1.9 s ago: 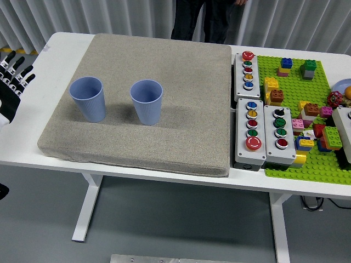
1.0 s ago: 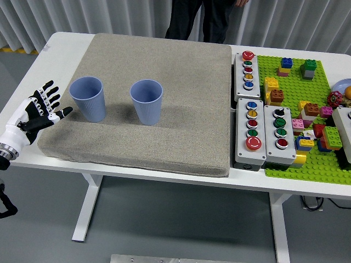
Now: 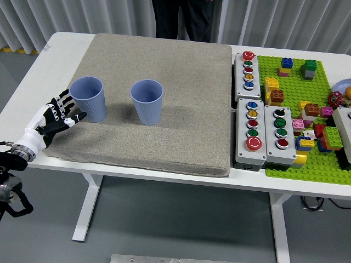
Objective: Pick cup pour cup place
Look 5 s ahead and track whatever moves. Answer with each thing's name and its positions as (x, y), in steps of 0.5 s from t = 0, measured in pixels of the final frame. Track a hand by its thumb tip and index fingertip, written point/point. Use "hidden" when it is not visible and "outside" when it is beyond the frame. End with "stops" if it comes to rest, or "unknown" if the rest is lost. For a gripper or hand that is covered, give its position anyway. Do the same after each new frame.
white and black robot hand: (86, 114)/(68, 91) (88, 113)/(71, 91) (90, 111)/(73, 88) (92, 109)/(74, 86) (94, 108)/(76, 87) (94, 108)/(77, 87) (96, 107)/(80, 88) (99, 105)/(82, 88) (101, 103)/(85, 87) (104, 101)/(88, 87) (107, 101)/(90, 87)

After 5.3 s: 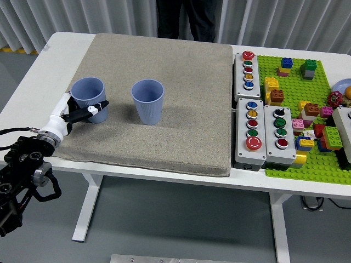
blue ribbed plastic cup: (90, 99) (88, 97) (85, 81) (100, 66) (114, 60) (119, 59) (119, 63) (119, 66) (122, 66) (126, 66) (126, 66)
white and black robot hand: (108, 102)/(91, 88) (104, 95)/(87, 84) (104, 84)/(87, 67) (117, 80)/(105, 52) (128, 80)/(119, 45) (132, 79)/(125, 43) (129, 81)/(127, 46) (127, 84)/(128, 48) (129, 83)/(131, 49) (131, 83)/(136, 48) (130, 83)/(136, 49)

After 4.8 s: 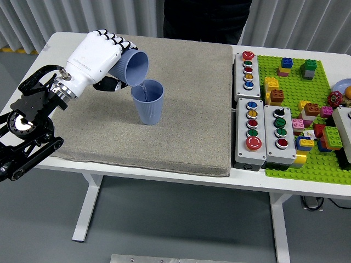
blue ribbed plastic cup: (127, 66) (124, 67) (125, 66) (126, 66) (126, 66) (126, 68) (116, 60) (90, 63) (73, 81) (75, 93) (74, 99)
white and black robot hand: (132, 83)/(137, 49) (128, 84)/(134, 50) (128, 82)/(135, 48) (129, 82)/(136, 48) (129, 83)/(136, 49) (130, 84)/(136, 50) (122, 76)/(124, 43) (106, 71)/(93, 48) (92, 82)/(74, 67) (93, 94)/(74, 81) (92, 98)/(73, 86)

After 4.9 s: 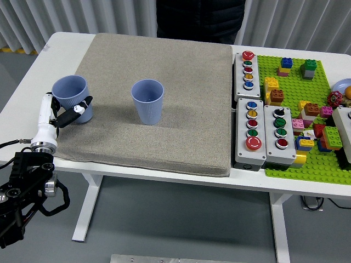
blue ribbed plastic cup: (73, 98) (75, 101) (78, 104) stops
white and black robot hand: (92, 98)/(72, 86) (93, 100)/(73, 88) (95, 104)/(76, 90) (94, 102)/(69, 82) (95, 102)/(70, 80) (91, 99)/(65, 76) (76, 85)/(50, 64) (13, 38)/(19, 39) (0, 61)/(7, 37) (0, 64)/(7, 39) (0, 65)/(6, 40)

